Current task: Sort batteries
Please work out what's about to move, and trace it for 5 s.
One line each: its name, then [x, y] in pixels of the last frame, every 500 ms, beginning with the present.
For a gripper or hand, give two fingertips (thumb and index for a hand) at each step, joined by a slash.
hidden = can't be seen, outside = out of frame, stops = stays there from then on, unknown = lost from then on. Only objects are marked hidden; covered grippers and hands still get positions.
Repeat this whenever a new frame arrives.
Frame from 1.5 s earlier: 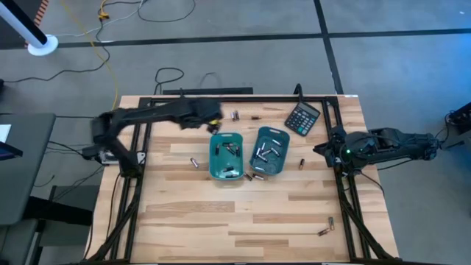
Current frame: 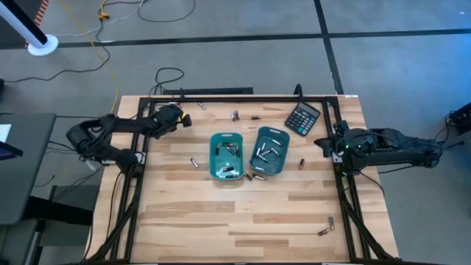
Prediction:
human hand: outside outside outside outside [168, 263]/[176, 256] [165, 260]/[175, 252] [165, 257]/[175, 251] [164, 252]/[173, 252] [164, 250]/[172, 254] [166, 255]/[176, 258] outside
robot's left gripper: [173, 123]/[187, 121] [176, 120]/[191, 119] [175, 107]/[191, 108] [172, 107]/[187, 106] [170, 106]/[185, 106] [166, 103]/[181, 103] [167, 105]/[182, 104] [170, 103]/[181, 103] [171, 105]/[181, 105] [176, 109]/[185, 110] [188, 114]/[198, 117]

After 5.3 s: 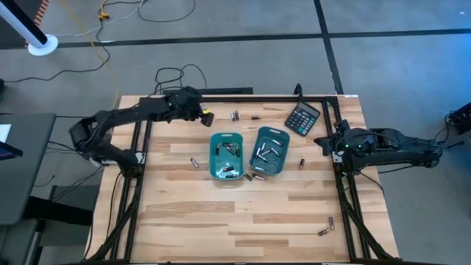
silver battery: [205, 111] [242, 116] [265, 133] [266, 148] [264, 151] stops
robot's left gripper: [203, 110]/[211, 115] [242, 105]/[249, 115] [270, 126]/[272, 137] [264, 146]/[265, 157] [265, 144]/[267, 155] [263, 144]/[266, 155] [264, 144]/[266, 155] [271, 136]/[274, 148] [273, 137]/[275, 150] [260, 134]/[262, 147] [222, 118]/[228, 129]
robot's right gripper: [314, 140]/[316, 139] [313, 141]/[316, 139] [313, 142]/[316, 140] [313, 143]/[316, 141] [313, 143]/[316, 141] [313, 143]/[316, 141] [313, 143]/[316, 141] [313, 143]/[316, 141] [313, 142]/[316, 141] [313, 142]/[315, 142] [306, 154]/[309, 155]

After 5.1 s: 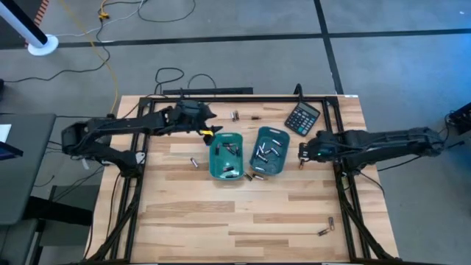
robot's left gripper: [218, 116]/[223, 127] [212, 117]/[218, 128] [212, 117]/[218, 128] [212, 117]/[218, 128] [212, 117]/[218, 128] [212, 117]/[218, 128] [207, 115]/[212, 126] [197, 116]/[202, 127] [191, 114]/[197, 126] stops
robot's right gripper: [306, 156]/[309, 156] [302, 161]/[307, 162] [299, 166]/[306, 166] [304, 166]/[304, 166] [310, 156]/[311, 155] [293, 125]/[293, 125] [247, 130]/[247, 129] [228, 153]/[228, 152] [231, 156]/[231, 155] [231, 157]/[231, 153] [231, 151]/[233, 146]

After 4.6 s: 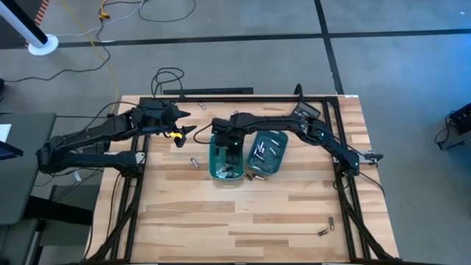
silver battery: [258, 149] [258, 149] [258, 149] [259, 149] [259, 151] [265, 152] [273, 150] [275, 148] stops
blue plastic bin: [267, 150] [267, 150] [267, 150] [268, 151] [269, 152] [275, 153] [284, 150] [285, 147] [286, 148] stops
silver battery: [258, 177] [258, 177] [258, 177] [258, 177] [258, 177] [255, 185] [248, 205] [241, 223] [235, 238] [231, 248] [230, 251]
robot's left gripper: [191, 114]/[197, 126] [191, 114]/[197, 126] [189, 115]/[195, 127] [188, 112]/[194, 124] [185, 108]/[192, 120] [185, 107]/[192, 120] stops
robot's right gripper: [231, 157]/[231, 153] [231, 149]/[233, 144] [252, 137]/[256, 133] [282, 138]/[288, 138] [282, 148]/[288, 147] [286, 150]/[287, 150] [297, 139]/[297, 139] [299, 142]/[300, 141] [297, 142]/[302, 141] [297, 142]/[304, 141] [303, 139]/[311, 138]

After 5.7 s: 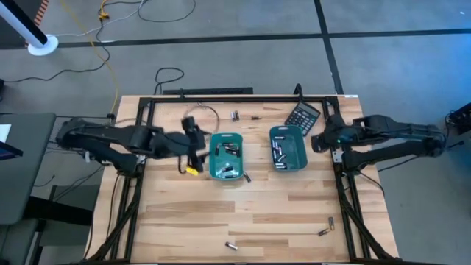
silver battery: [232, 246] [235, 238] hidden hidden [235, 239] [236, 235] hidden hidden hidden hidden [286, 152]
robot's left gripper: [212, 134]/[215, 150] [230, 192]/[226, 208] [244, 221]/[239, 236] [244, 218]/[240, 232] [244, 219]/[242, 224] [243, 219]/[242, 221] [251, 206]/[250, 209] [268, 172]/[268, 174] [280, 140]/[280, 142] [281, 148]/[281, 150] [280, 148]/[280, 153]
robot's right gripper: [314, 140]/[321, 139] [314, 161]/[320, 157] [315, 182]/[321, 177] [317, 189]/[324, 185] [317, 189]/[324, 185] [316, 190]/[323, 186] [316, 190]/[323, 186] [316, 190]/[323, 186] [311, 185]/[318, 181] [306, 179]/[313, 177] [303, 178]/[311, 176]

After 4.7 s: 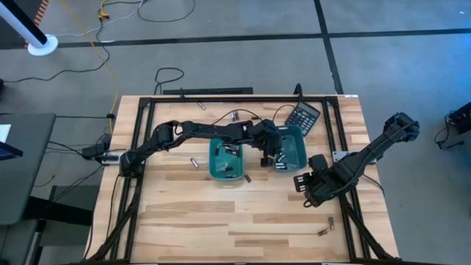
robot's left gripper: [281, 148]/[281, 151] [281, 146]/[280, 152] [276, 132]/[277, 140] [245, 155]/[246, 162] [215, 176]/[218, 182] [205, 173]/[208, 180] [201, 174]/[204, 180] stops
robot's right gripper: [304, 179]/[312, 177] [303, 178]/[311, 176] [302, 180]/[309, 178] [301, 189]/[307, 185] [273, 194]/[277, 187] [251, 183]/[255, 176] [249, 185]/[253, 178] [244, 182]/[250, 174] [246, 184]/[251, 176] [253, 182]/[254, 181] [266, 187]/[267, 186]

